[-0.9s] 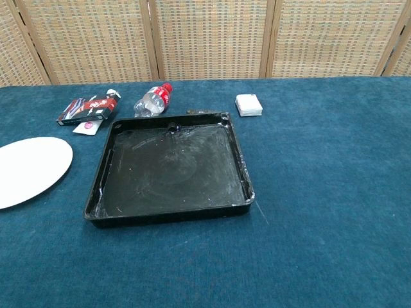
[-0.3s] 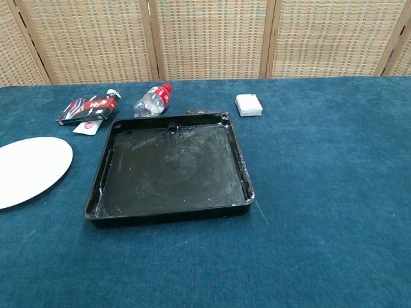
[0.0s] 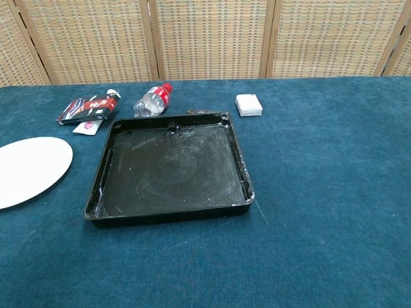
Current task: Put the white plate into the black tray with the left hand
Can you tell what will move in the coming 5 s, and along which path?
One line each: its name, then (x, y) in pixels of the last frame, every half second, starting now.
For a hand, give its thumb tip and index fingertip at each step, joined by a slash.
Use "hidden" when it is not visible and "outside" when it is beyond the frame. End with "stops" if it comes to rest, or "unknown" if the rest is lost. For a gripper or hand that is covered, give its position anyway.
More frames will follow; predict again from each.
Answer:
white plate: (14, 173) (14, 173) (14, 173) (17, 168) (18, 154) (30, 129) (111, 108) (157, 118) (163, 145) (162, 160) (164, 165)
left robot hand: outside outside outside (0, 199)/(4, 181) (0, 186)/(1, 175) outside (114, 80)/(124, 62) (127, 99)/(135, 89) (127, 154)/(139, 128) (117, 173)/(136, 115) (113, 163)/(134, 88)

